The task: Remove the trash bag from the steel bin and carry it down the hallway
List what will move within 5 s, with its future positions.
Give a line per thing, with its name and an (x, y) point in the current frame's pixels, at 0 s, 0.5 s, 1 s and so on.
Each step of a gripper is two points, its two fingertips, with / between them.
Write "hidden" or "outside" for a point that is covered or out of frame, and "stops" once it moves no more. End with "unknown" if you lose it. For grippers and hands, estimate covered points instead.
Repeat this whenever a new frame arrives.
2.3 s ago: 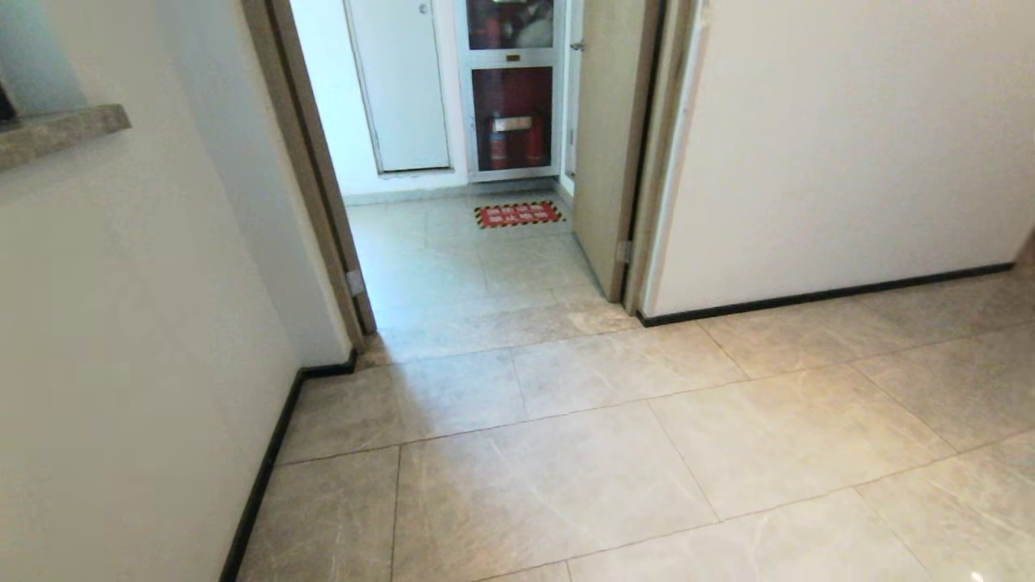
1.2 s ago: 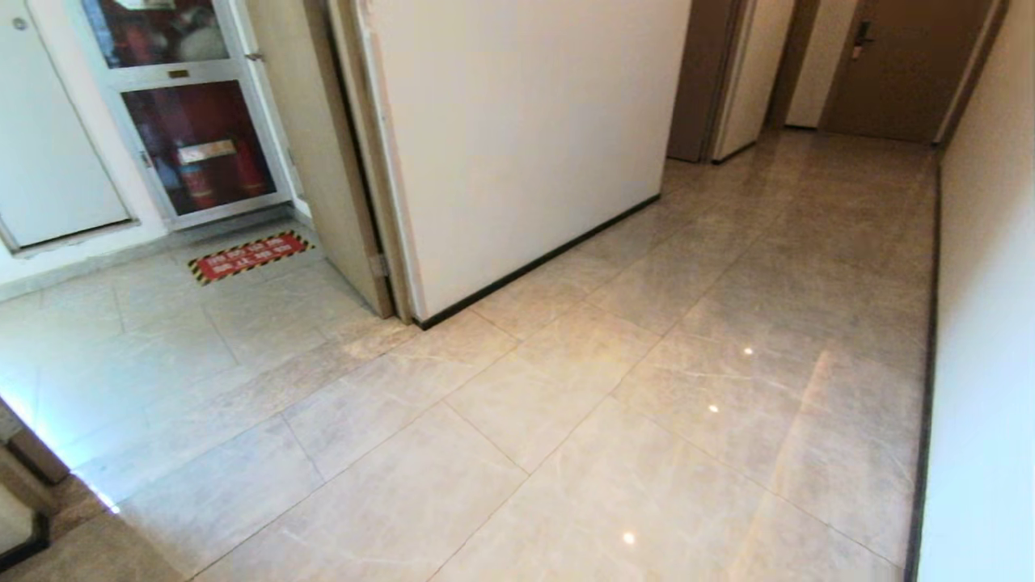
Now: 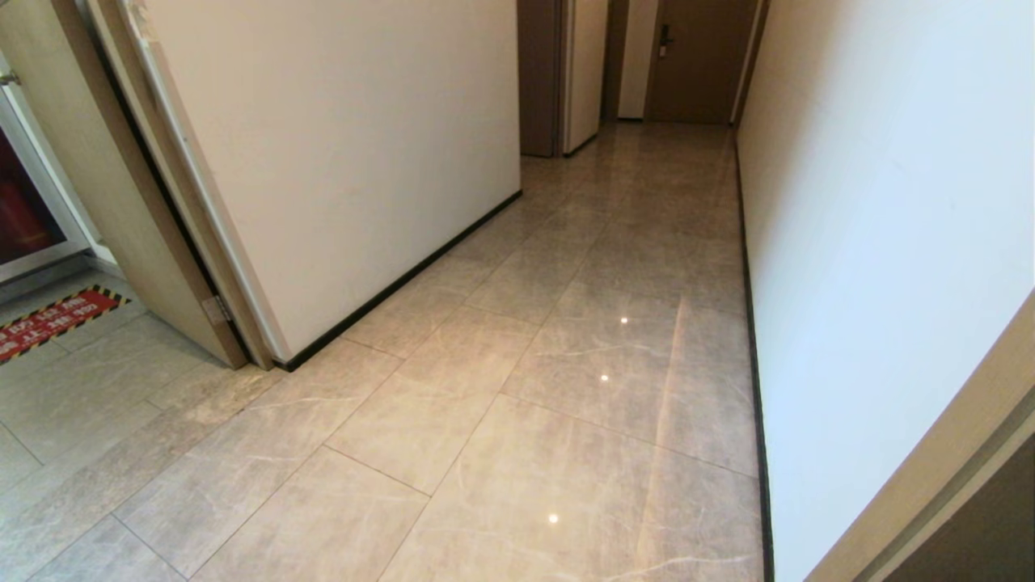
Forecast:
white plastic trash bag with green print: hidden hidden hidden (936, 550) (918, 495) (904, 443) (871, 431) (853, 472) (884, 475) (900, 476) (835, 460)
robot's right gripper: outside outside outside outside outside (985, 278)/(987, 279) (913, 301)/(915, 301) (913, 370)/(916, 370) (947, 338)/(950, 338) (955, 331)/(958, 331) (874, 305)/(876, 304)

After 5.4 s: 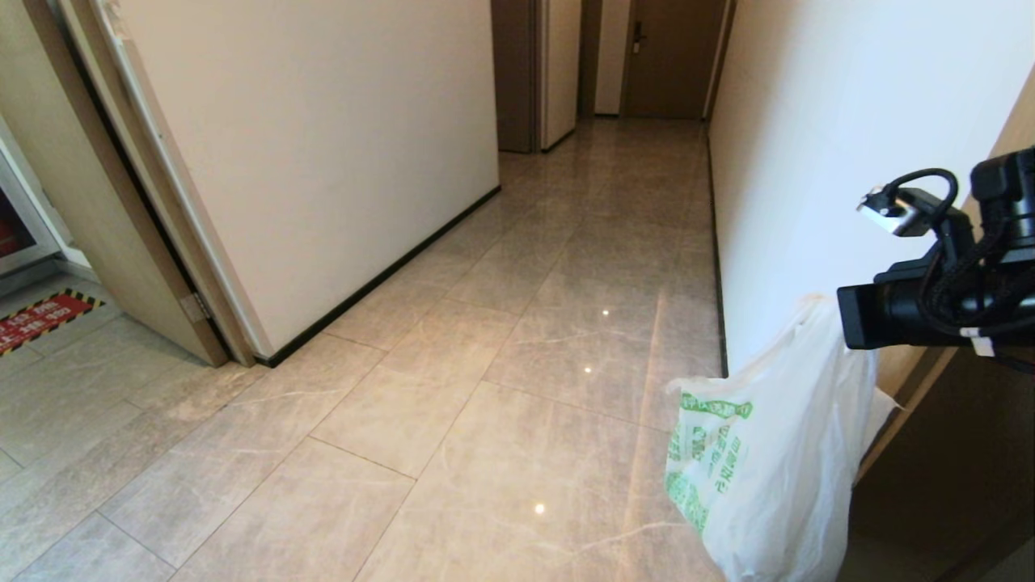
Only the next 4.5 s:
white plastic trash bag with green print: (773, 454) (703, 427) (664, 446) (626, 466) (581, 440) (541, 481) (553, 466) (540, 499) (551, 499) (569, 501)
robot's right gripper: (792, 324)/(794, 324) (712, 319)/(713, 320) (677, 352)/(678, 352) (629, 355)/(630, 355) (568, 353)/(569, 352) (547, 380)/(548, 380) (534, 401)/(535, 400) (535, 407)/(536, 406) (530, 416)/(546, 409) (516, 416)/(553, 401)

